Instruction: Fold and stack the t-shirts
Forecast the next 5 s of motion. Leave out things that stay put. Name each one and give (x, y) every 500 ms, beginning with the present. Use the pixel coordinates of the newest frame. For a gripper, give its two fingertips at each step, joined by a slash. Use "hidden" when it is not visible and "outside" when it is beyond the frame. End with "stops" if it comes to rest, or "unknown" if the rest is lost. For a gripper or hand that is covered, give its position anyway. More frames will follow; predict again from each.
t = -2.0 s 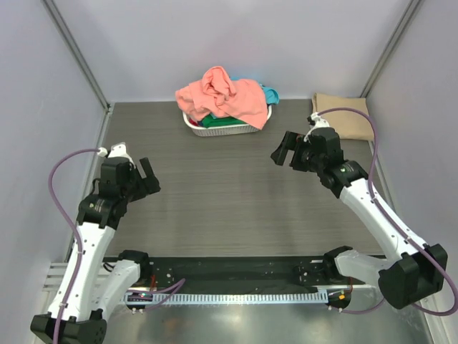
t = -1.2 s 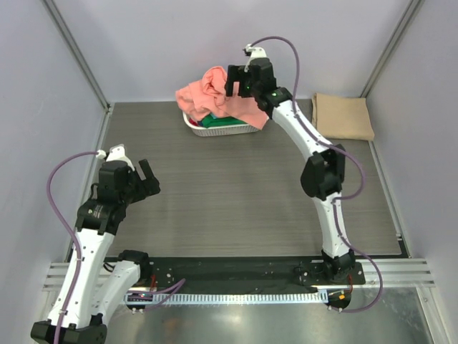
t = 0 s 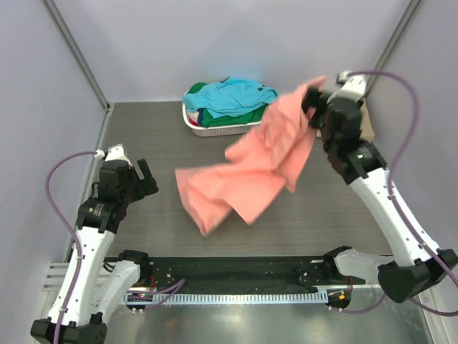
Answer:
salmon pink t-shirt: (252, 168) (238, 215) stops
white laundry basket with clothes: (227, 113) (227, 113) (227, 113) (207, 121) (139, 142) (116, 140) (111, 129) stops
robot's left gripper: (131, 189)/(154, 181) (153, 170)/(173, 162) (175, 118)/(192, 111) (187, 122)/(188, 122) (116, 174)/(117, 172) (107, 174)/(107, 173) (109, 171)/(108, 149) (132, 197)/(142, 178) (158, 225)/(172, 211) (167, 213)/(179, 201) (179, 207)/(179, 207)
robot's right gripper: (299, 105)/(328, 112) (295, 162)/(321, 170) (280, 184)/(303, 189) (279, 184)/(302, 188) (278, 186)/(300, 190) (278, 190)/(300, 194) (271, 196)/(294, 200) (265, 177)/(289, 179) (287, 163)/(308, 171) (284, 161)/(294, 165) (284, 163)/(284, 163)

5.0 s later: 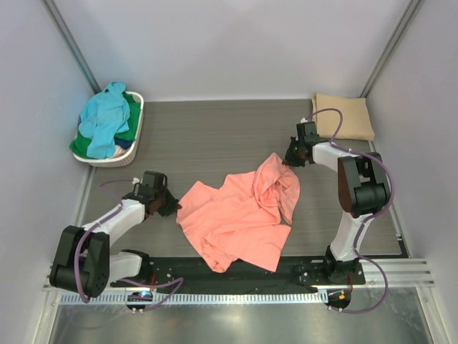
salmon pink t-shirt: (239, 214) (223, 195) (221, 194) (220, 194) (220, 194) (219, 195) (210, 200) stops
robot's left gripper: (180, 206)/(180, 206) (154, 169)/(154, 169) (148, 164)/(148, 164) (148, 172)/(148, 172) (150, 172)/(150, 172) (151, 176)/(151, 176) stops
robot's right gripper: (284, 163)/(284, 163) (309, 132)/(309, 132) (319, 133)/(320, 133) (315, 108)/(315, 109) (300, 186)/(300, 186) (282, 210)/(282, 210) (208, 229)/(220, 222) (282, 199)/(292, 202) (277, 206)/(283, 209) (274, 202)/(278, 204) (276, 205)/(281, 207)

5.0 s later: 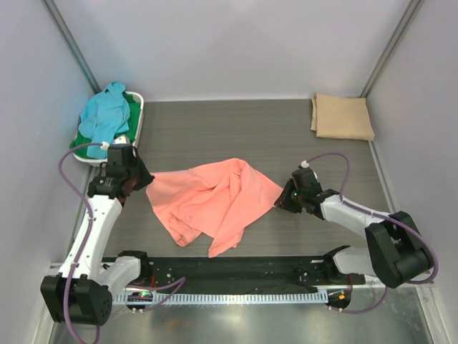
salmon pink t-shirt: (211, 201) (211, 201) (225, 184) (217, 198) (217, 198) (217, 192) (222, 177) (244, 191) (224, 178) (254, 177) (259, 177)
robot's left gripper: (151, 177)/(151, 177) (151, 177)/(151, 177) (147, 175)/(147, 175) (147, 175)/(147, 175) (147, 175)/(147, 175) (146, 175)/(146, 175) (117, 134)/(117, 134) (46, 138)/(46, 138) (133, 47)/(134, 47) (155, 126)/(176, 119) (182, 161)/(202, 154)
robot's right gripper: (276, 204)/(280, 206) (277, 200)/(277, 200) (294, 134)/(310, 137) (298, 170)/(318, 180) (286, 172)/(298, 178) (291, 173)/(291, 173) (328, 114)/(329, 114) (417, 135)/(417, 135) (332, 95)/(337, 97) (307, 130)/(330, 139) (279, 144)/(299, 150)

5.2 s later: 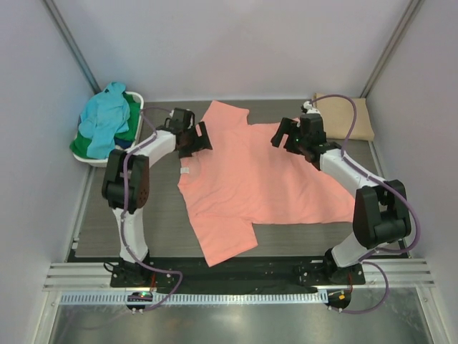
salmon pink t-shirt: (259, 177) (234, 176) (223, 176) (223, 176) (223, 176) (223, 176) (223, 176) (223, 175) (228, 174) (229, 168) (229, 160)
robot's left gripper: (193, 155)/(211, 148) (169, 152)/(187, 144) (159, 150)/(180, 144) (179, 205)/(205, 204) (166, 262)/(189, 256) (179, 258)/(191, 252) (187, 252)/(187, 252) (180, 248)/(180, 248) (182, 232)/(182, 232) (170, 192)/(170, 192) (167, 168)/(167, 168)
robot's right gripper: (273, 140)/(293, 146) (272, 140)/(292, 146) (271, 142)/(290, 148) (285, 157)/(307, 164) (285, 178)/(306, 185) (289, 181)/(311, 189) (311, 193)/(328, 208) (317, 208)/(320, 211) (320, 203)/(320, 203) (316, 184)/(316, 184) (310, 168)/(310, 168)

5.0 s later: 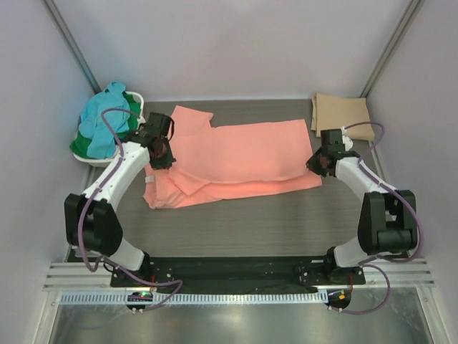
salmon pink t-shirt: (229, 160) (229, 160) (229, 160) (229, 160) (230, 150) (232, 151) (235, 180) (235, 184) stops
robot's left gripper: (167, 167)/(167, 167) (159, 150)/(175, 144) (155, 208)/(170, 197) (150, 213)/(162, 201) (153, 189)/(153, 189) (148, 191)/(148, 191) (148, 214)/(151, 209) (140, 179)/(151, 168) (174, 112)/(186, 106) (186, 123)/(197, 119) (195, 124)/(196, 123)
robot's right gripper: (309, 167)/(310, 167) (307, 145)/(321, 158) (311, 181)/(324, 194) (312, 177)/(319, 184) (312, 173)/(312, 173) (322, 183)/(322, 183) (327, 204)/(329, 206) (329, 183)/(340, 200) (322, 162)/(334, 176) (309, 162)/(323, 173) (310, 161)/(324, 173)

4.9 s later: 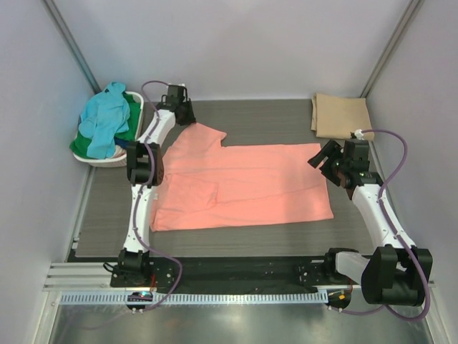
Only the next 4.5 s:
salmon pink t-shirt: (235, 184) (235, 184) (235, 184) (235, 184) (236, 183) (238, 187) (239, 194) stops
robot's left gripper: (193, 123)/(196, 122) (198, 126)/(198, 126) (199, 127)/(199, 127) (200, 127)/(200, 127) (194, 131)/(194, 131) (194, 149)/(194, 149) (178, 161)/(178, 161) (171, 177)/(171, 177) (158, 189)/(169, 183) (174, 199)/(182, 196)
robot's right gripper: (309, 161)/(324, 173) (314, 145)/(328, 155) (313, 139)/(324, 145) (316, 144)/(318, 144) (317, 140)/(317, 140) (320, 149)/(320, 149) (329, 155)/(329, 155) (326, 163)/(328, 165) (320, 157)/(334, 169) (283, 175)/(297, 181)

